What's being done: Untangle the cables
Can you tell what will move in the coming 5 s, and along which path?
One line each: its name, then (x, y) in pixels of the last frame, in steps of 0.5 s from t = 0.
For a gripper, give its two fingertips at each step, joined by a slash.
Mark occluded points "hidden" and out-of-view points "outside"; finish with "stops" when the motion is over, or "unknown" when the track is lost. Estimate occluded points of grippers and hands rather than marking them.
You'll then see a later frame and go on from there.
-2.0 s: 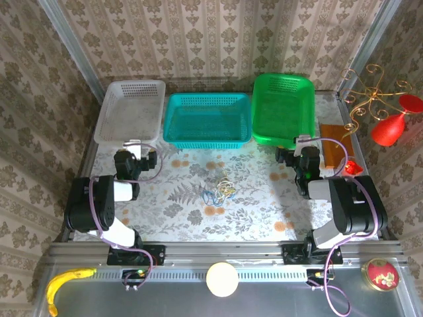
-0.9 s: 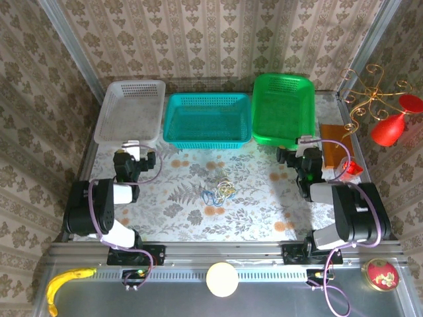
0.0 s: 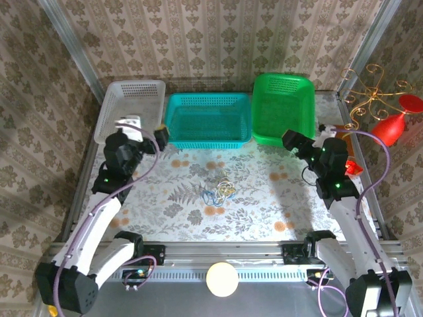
robot's left gripper: (136, 125)/(162, 126) (171, 159)/(194, 163) (167, 162)/(191, 164) (167, 160)/(190, 161) (169, 160)/(192, 161) (174, 168)/(196, 169) (171, 175)/(192, 174) (147, 176)/(166, 167) (144, 176)/(162, 165) stops
robot's right gripper: (287, 132)/(305, 140) (244, 174)/(261, 176) (231, 155)/(251, 158) (222, 139)/(242, 143) (228, 148)/(247, 151) (220, 179)/(236, 177) (213, 177)/(225, 176) (198, 189)/(204, 186) (197, 197)/(203, 193) stops

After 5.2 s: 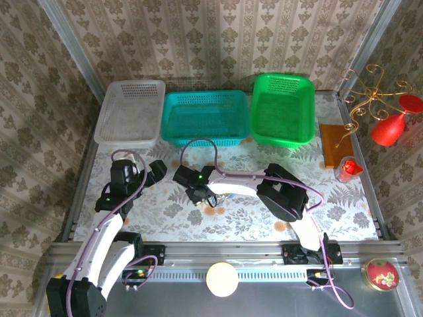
yellow cable: hidden hidden hidden hidden (224, 182) (224, 182) (222, 177) (220, 171) (219, 168) (224, 157) (232, 143)
bundle of white, yellow and blue cables: (225, 191) (225, 191) (225, 191) (225, 191) (225, 191) (225, 190) (223, 185) (219, 180) stops
robot's left gripper: (144, 175)/(162, 165) (144, 175)/(162, 165) (146, 176)/(163, 166) (149, 177)/(167, 168) (162, 180)/(181, 174) (164, 177)/(183, 172) (166, 178)/(186, 173) (176, 169)/(195, 169) (200, 172)/(216, 181) (217, 162)/(226, 167) (212, 171)/(218, 174)
robot's right gripper: (201, 194)/(202, 193) (201, 188)/(202, 187) (201, 185)/(206, 182) (205, 186)/(215, 181) (217, 171)/(229, 169) (212, 177)/(222, 176) (216, 165)/(217, 165) (218, 160)/(219, 160) (219, 157)/(219, 157) (218, 152)/(218, 153) (221, 123)/(222, 123)

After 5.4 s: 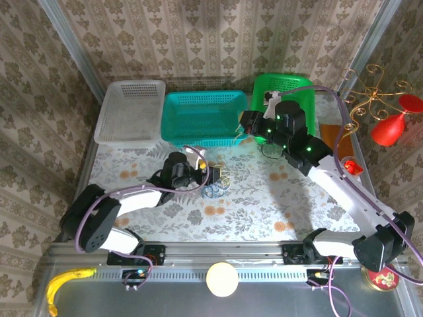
yellow cable: (239, 131) hidden hidden (258, 114) stops
robot's left gripper: (208, 163)/(221, 169) (198, 150)/(217, 155) (191, 151)/(212, 154) (188, 144)/(209, 145) (184, 147)/(204, 146) (182, 161)/(201, 157) (169, 161)/(187, 152) (168, 159)/(185, 150) (169, 159)/(186, 150) (172, 160)/(188, 151) (177, 165)/(194, 157)
robot's right gripper: (241, 115)/(242, 115) (270, 98)/(271, 98) (269, 102)/(270, 102) (261, 99)/(276, 101) (237, 115)/(251, 117) (227, 156)/(240, 156) (214, 170)/(224, 167) (212, 173)/(221, 169) (217, 171)/(218, 171) (224, 165)/(227, 164) (215, 180)/(222, 177)

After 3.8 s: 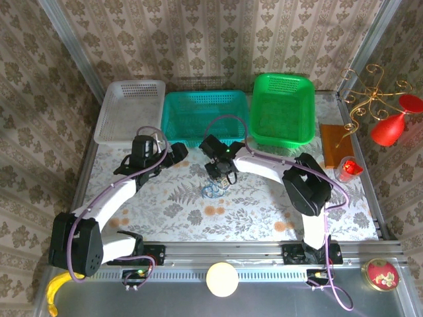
blue cable: (211, 191) (211, 191) (211, 191) (211, 191) (211, 191) (211, 191) (211, 189) (216, 159) (219, 150) (222, 148) (231, 136)
bundle of white, yellow and blue cables: (221, 178) (222, 180) (224, 182) (233, 183) (241, 182) (241, 181) (241, 181) (240, 177) stops
robot's left gripper: (168, 159)/(185, 150) (170, 159)/(186, 150) (175, 163)/(192, 155) (180, 168)/(198, 161) (185, 172)/(204, 166) (173, 161)/(190, 153) (174, 159)/(190, 150) (181, 153)/(194, 147) (202, 150)/(212, 146) (213, 147)/(217, 145) (213, 150)/(214, 150)
robot's right gripper: (214, 173)/(220, 170) (220, 166)/(220, 166) (217, 175)/(224, 172) (232, 180)/(238, 178) (233, 175)/(242, 173) (211, 185)/(220, 182) (216, 187)/(217, 187) (220, 152)/(221, 152) (224, 146)/(225, 146) (225, 145)/(225, 145) (240, 133)/(240, 133)

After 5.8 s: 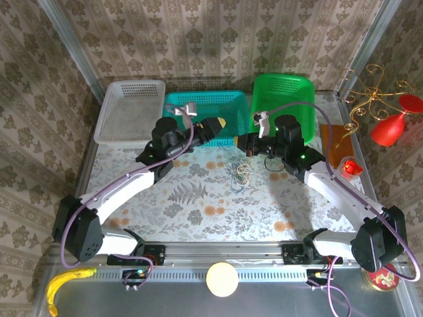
blue cable: (227, 145) (224, 147) (222, 149) (219, 152) (219, 152) (219, 151) (221, 157) (223, 156) stops
robot's left gripper: (218, 125)/(224, 121) (220, 126)/(226, 122) (221, 128)/(225, 125) (228, 132)/(231, 129) (230, 133)/(231, 132) (227, 131)/(228, 131) (219, 126)/(221, 125) (216, 133)/(220, 131) (220, 147)/(226, 148) (220, 144)/(227, 145) (225, 141)/(229, 141)
robot's right gripper: (235, 140)/(235, 140) (230, 147)/(230, 147) (228, 147)/(228, 147) (227, 147)/(228, 147) (227, 147)/(228, 147) (229, 147)/(229, 146) (230, 151)/(230, 151) (232, 149)/(232, 149) (232, 149)/(232, 149) (232, 149)/(232, 149) (229, 151)/(230, 151)

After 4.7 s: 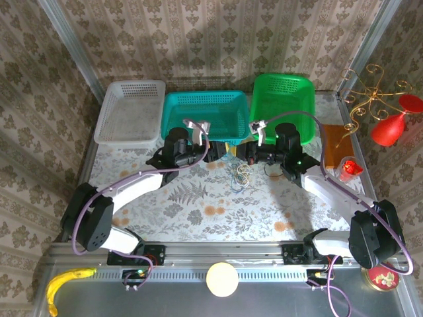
blue cable: (225, 155) (223, 153) (225, 147) (232, 137) (235, 132) stops
robot's left gripper: (221, 144)/(229, 145) (225, 137)/(226, 137) (223, 128)/(223, 128) (228, 124)/(228, 124) (230, 121)/(230, 121) (229, 120)/(229, 120) (229, 120)/(229, 120) (229, 120)/(229, 120) (229, 120)/(229, 120) (229, 120)/(229, 120) (224, 116)/(224, 116)
robot's right gripper: (231, 150)/(232, 149) (230, 151)/(230, 151) (228, 150)/(232, 149) (229, 142)/(237, 141) (228, 142)/(237, 140) (227, 148)/(234, 146) (230, 152)/(232, 151) (232, 156)/(233, 156) (234, 154)/(239, 153) (234, 148)/(238, 147) (238, 154)/(239, 154)

